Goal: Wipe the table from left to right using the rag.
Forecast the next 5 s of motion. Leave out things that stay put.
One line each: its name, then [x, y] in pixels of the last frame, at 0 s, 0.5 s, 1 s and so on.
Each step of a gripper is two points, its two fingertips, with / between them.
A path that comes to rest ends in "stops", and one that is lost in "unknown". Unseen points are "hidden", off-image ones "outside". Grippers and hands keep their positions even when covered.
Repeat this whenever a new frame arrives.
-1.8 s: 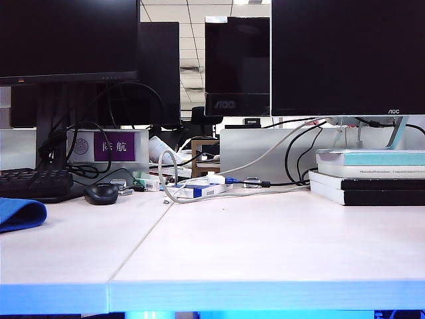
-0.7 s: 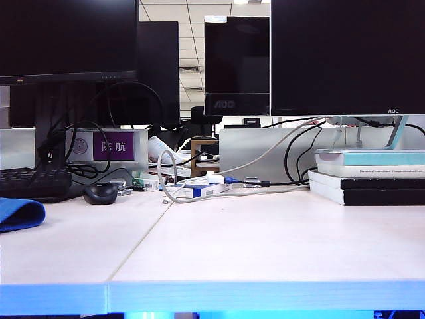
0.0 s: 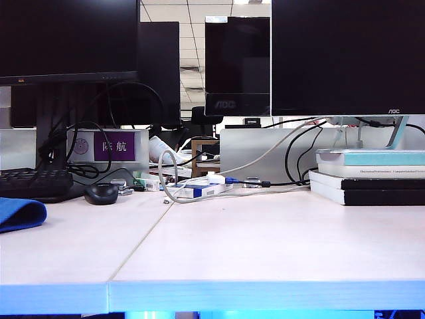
blue rag: [19, 214] [19, 214] [19, 214] [19, 214] [19, 214] [19, 214] [19, 214] [19, 214] [28, 216] [42, 219] [54, 223]
robot's left gripper: outside outside outside outside outside outside outside outside outside/[1, 227] [40, 232]/[41, 232] [62, 237]/[64, 237]

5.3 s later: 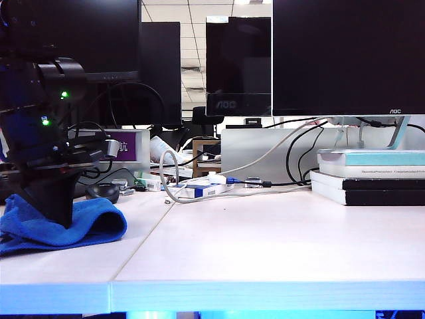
blue rag: [62, 225] [75, 227] [103, 231] [122, 233] [150, 235] [190, 238] [214, 238] [249, 237] [303, 237] [363, 239] [386, 238]
robot's left gripper: [67, 238]/[68, 238] [74, 240]/[76, 240] [111, 246]/[113, 246] [125, 246]/[126, 247] [153, 250]/[155, 251] [191, 246]/[193, 246] [210, 248]/[212, 248] [238, 246]/[240, 246] [296, 245]/[299, 246] [364, 253]/[366, 253] [394, 250]/[397, 250]

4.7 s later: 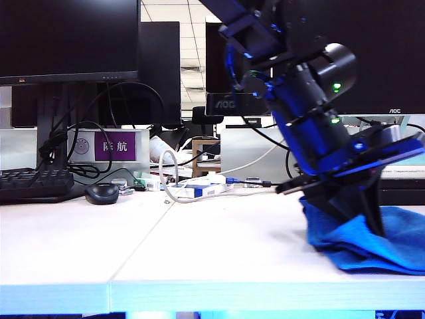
blue rag: [376, 239] [393, 237] [406, 238] [414, 238] [420, 230] hidden hidden hidden [412, 226] [404, 209] [402, 197]
robot's left gripper: [381, 251]/[384, 251] [421, 250]/[424, 250] outside outside outside outside outside outside outside outside outside

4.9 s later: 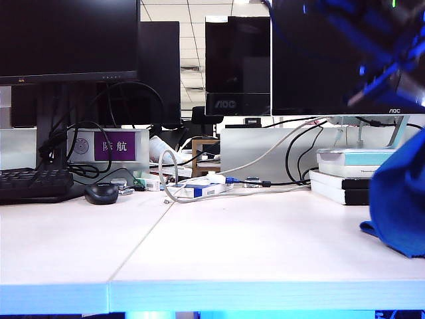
blue rag: [402, 199] [402, 184] [383, 208] [377, 217] stops
robot's left gripper: outside outside [397, 62]/outside [371, 29]/[373, 27] outside outside outside outside outside outside outside
robot's right gripper: outside outside outside outside outside outside [404, 58]/[405, 58] outside stops

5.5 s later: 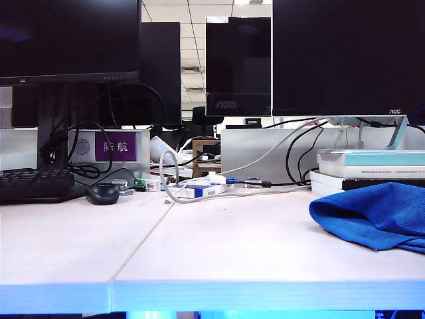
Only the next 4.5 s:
robot's left gripper: [25, 37]/[27, 37] outside outside outside outside outside stops

